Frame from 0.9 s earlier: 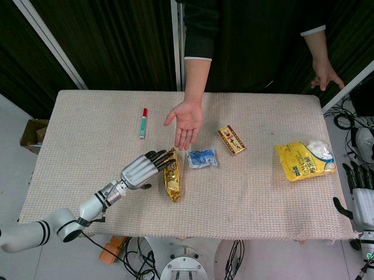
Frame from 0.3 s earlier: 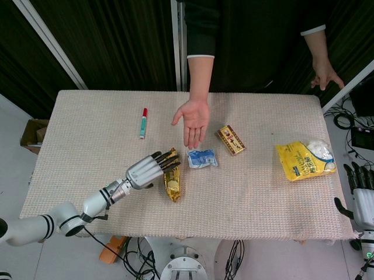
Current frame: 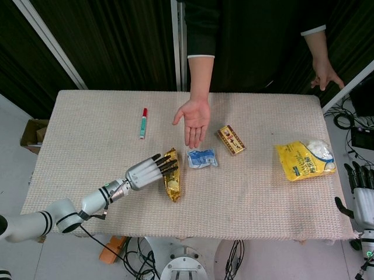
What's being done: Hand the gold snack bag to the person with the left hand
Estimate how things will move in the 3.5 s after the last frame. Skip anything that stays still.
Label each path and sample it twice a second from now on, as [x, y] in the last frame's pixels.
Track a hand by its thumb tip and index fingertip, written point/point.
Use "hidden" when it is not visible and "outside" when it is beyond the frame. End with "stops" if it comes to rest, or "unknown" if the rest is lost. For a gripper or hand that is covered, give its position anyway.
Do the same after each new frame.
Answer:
gold snack bag: [172, 175] [171, 175] [168, 175] [143, 165] [161, 135] [178, 119] [182, 119] [183, 120]
left robot hand: [154, 183]/[178, 167] [161, 184]/[181, 174] [162, 183]/[179, 176] [137, 178]/[154, 168] [155, 149]/[172, 136] [172, 134]/[188, 118] [169, 133]/[191, 109] [118, 160]/[127, 125]
human hand on the left: [174, 124]/[187, 145] [174, 125]/[187, 146] [175, 125]/[187, 145] [173, 126]/[185, 146] [169, 125]/[180, 146] stops

